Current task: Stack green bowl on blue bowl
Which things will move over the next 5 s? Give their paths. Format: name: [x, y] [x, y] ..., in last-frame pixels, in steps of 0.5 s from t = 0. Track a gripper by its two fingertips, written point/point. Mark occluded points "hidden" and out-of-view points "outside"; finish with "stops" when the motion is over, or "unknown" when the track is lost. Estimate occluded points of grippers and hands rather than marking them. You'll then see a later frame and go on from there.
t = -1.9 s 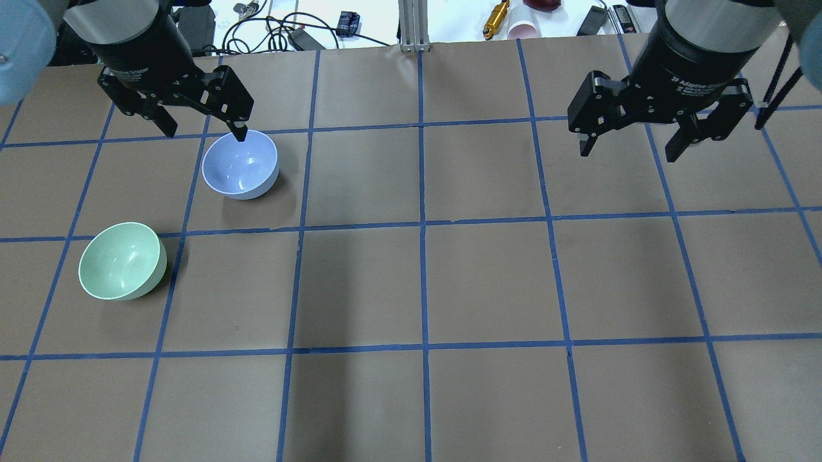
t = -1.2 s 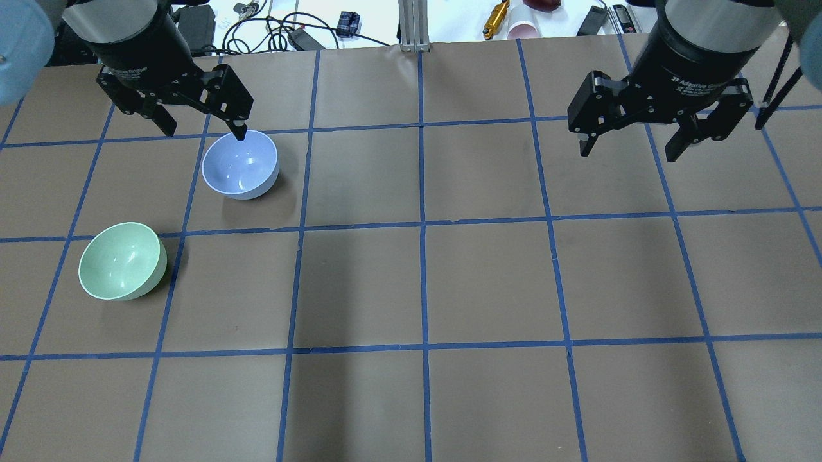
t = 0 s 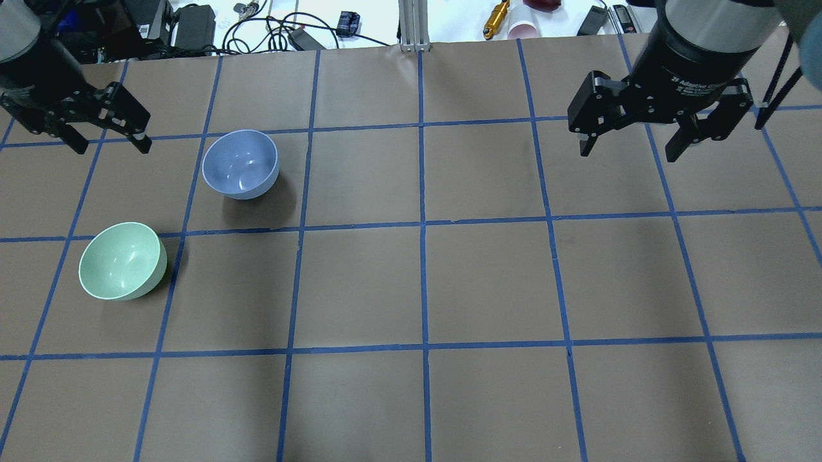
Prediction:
robot's left gripper: [89, 150]/[148, 149] [50, 190]/[104, 187] [32, 219]/[81, 218] [31, 236]/[77, 235] [48, 245]/[92, 245] [65, 258]/[107, 257] [73, 272]/[113, 270] [81, 276]/[120, 273] [87, 278]/[123, 275] [101, 279]/[118, 278] [107, 277]/[112, 276]

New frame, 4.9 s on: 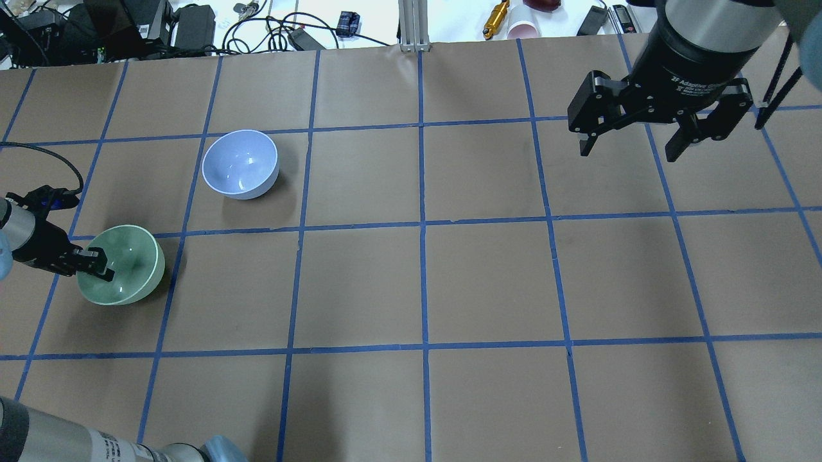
green bowl: [121, 266] [120, 265] [121, 263] [122, 258] [121, 241] [121, 224] [142, 194] [181, 165] [206, 142] [220, 136] [226, 136]
robot's left gripper: [107, 277]/[112, 277] [105, 275]/[111, 275] [104, 274]/[109, 274] [104, 269]/[109, 269] [104, 261]/[108, 261] [102, 240]/[106, 240] [117, 205]/[122, 204] [160, 179]/[165, 178] [186, 157]/[190, 155] [199, 155]/[203, 153] [207, 156]/[210, 154]

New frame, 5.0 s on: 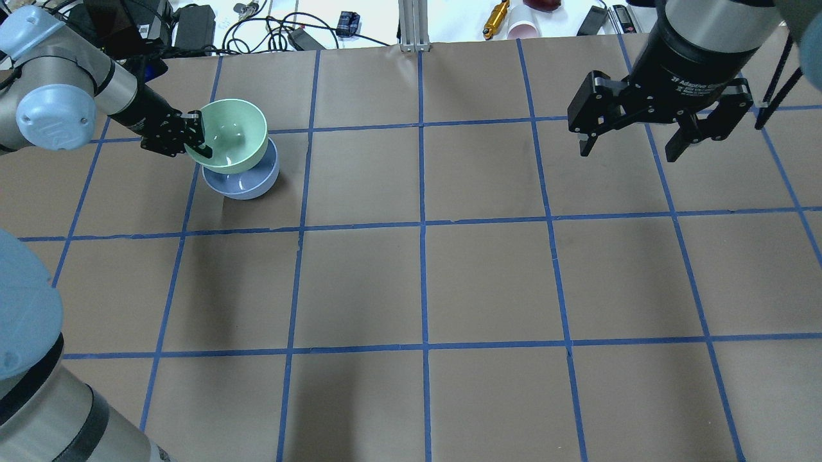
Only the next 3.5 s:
green bowl: [226, 136] [228, 138] [230, 141] [237, 158] stops
robot's left gripper: [207, 156]/[210, 154] [209, 157]/[213, 156] [210, 160]/[213, 158] [198, 165]/[217, 157] [171, 161]/[211, 149] [173, 140]/[222, 134] [189, 135]/[247, 132] [176, 139]/[241, 139]

